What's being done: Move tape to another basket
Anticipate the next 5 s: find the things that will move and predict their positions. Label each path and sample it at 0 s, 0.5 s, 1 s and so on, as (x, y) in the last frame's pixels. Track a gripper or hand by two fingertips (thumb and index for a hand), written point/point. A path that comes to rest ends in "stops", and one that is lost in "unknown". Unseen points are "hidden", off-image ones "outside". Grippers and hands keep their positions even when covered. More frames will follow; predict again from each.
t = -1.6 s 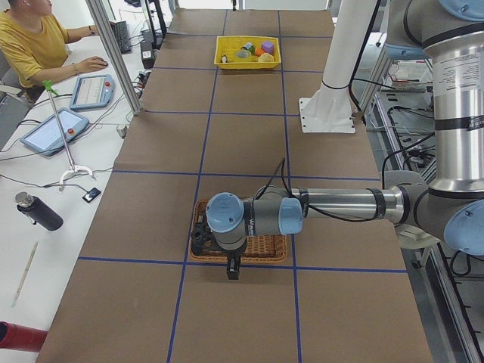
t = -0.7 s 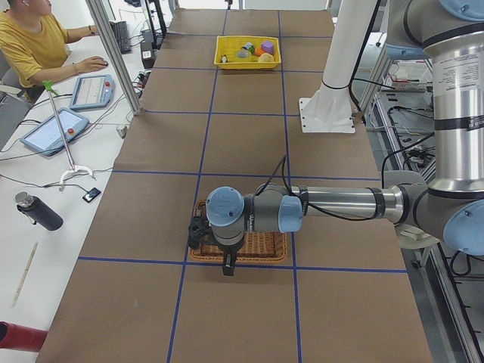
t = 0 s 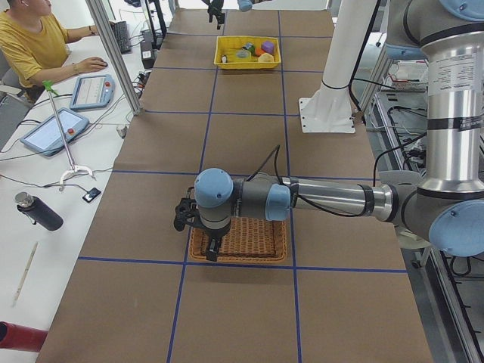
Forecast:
yellow tape roll: (243, 56) (243, 56) (243, 56) (243, 56) (243, 56) (235, 52) (227, 48) (222, 52) (223, 68) (223, 84) (228, 93)
robot's left gripper: (212, 253)/(219, 226) (199, 246)/(209, 220) (199, 246)/(209, 220) (198, 246)/(208, 220) (199, 247)/(209, 221) (199, 248)/(209, 222) (197, 244)/(208, 218) (185, 226)/(198, 202) (181, 191)/(195, 170) (194, 145)/(204, 124) (207, 110)/(215, 90)
robot's right gripper: (218, 31)/(210, 25) (223, 42)/(215, 36) (235, 50)/(226, 45) (240, 56)/(231, 51) (237, 56)/(234, 55) (233, 50)/(231, 49) (223, 42)/(221, 41) (215, 48)/(214, 47) (217, 69)/(215, 68) (221, 82)/(220, 81) (226, 90)/(224, 89)

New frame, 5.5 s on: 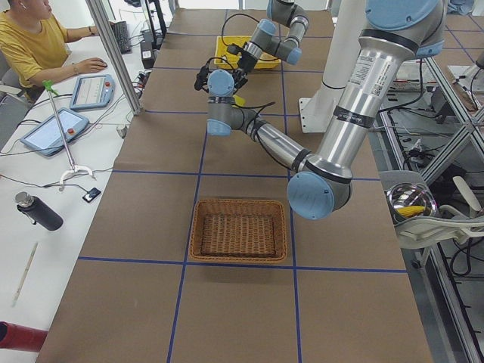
yellow tape roll: (233, 98) (234, 98) (234, 98) (234, 98) (234, 99) (235, 100) (235, 107) hidden hidden hidden (234, 206)
robot's left gripper: (220, 104)/(229, 85) (223, 105)/(232, 86) (224, 106)/(233, 87) (226, 102)/(232, 89) (228, 100)/(233, 90) (227, 102)/(232, 92) (228, 110)/(233, 99) (227, 131)/(231, 120) (225, 160)/(228, 147) (226, 191)/(226, 177) (231, 211)/(231, 197)
robot's right gripper: (228, 95)/(227, 93) (229, 94)/(227, 93) (229, 93)/(227, 92) (229, 93)/(227, 92) (228, 90)/(225, 89) (234, 84)/(227, 82) (231, 80)/(225, 77) (214, 70)/(212, 64) (204, 54)/(203, 46) (202, 36)/(199, 28) (207, 13)/(203, 7)

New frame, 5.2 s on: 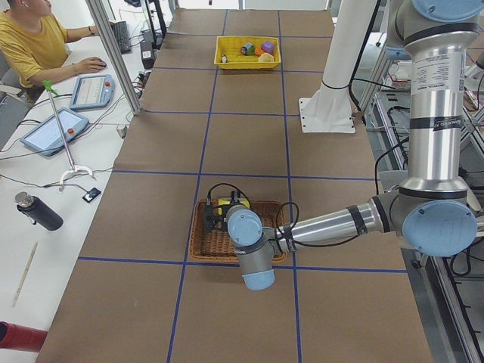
yellow tape roll: (234, 206) (234, 211) (231, 218) (229, 222) hidden hidden hidden hidden hidden (225, 247) (225, 247)
hand on the left: (101, 32)/(107, 29) (97, 27)/(102, 24) (71, 12)/(72, 9) (56, 2)/(54, 0) stops
robot's left gripper: (232, 215)/(232, 201) (233, 222)/(233, 208) (229, 228)/(229, 214) (227, 238)/(229, 216) (225, 237)/(228, 213) (202, 223)/(209, 197) (177, 228)/(189, 203) (152, 246)/(168, 223) (158, 272)/(174, 248) (184, 291)/(192, 262) (199, 291)/(205, 262)
robot's right gripper: (210, 7)/(207, 0) (223, 2)/outside (226, 3)/outside (226, 2)/outside (226, 3)/outside (226, 3)/outside (227, 3)/outside (227, 3)/outside stops

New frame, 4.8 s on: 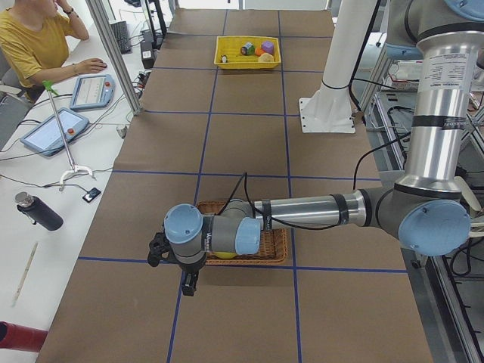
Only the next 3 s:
hand on the left: (55, 3)/(52, 0) (57, 2)/(55, 0) (59, 2)/(57, 0) (61, 2)/(60, 0) (59, 6)/(60, 3) (59, 10)/(63, 5) (80, 12)/(83, 6)
robot's left gripper: (193, 289)/(199, 260) (201, 291)/(207, 262) (200, 288)/(206, 259) (200, 288)/(206, 259) (203, 288)/(209, 260) (209, 284)/(215, 256) (218, 278)/(224, 250)

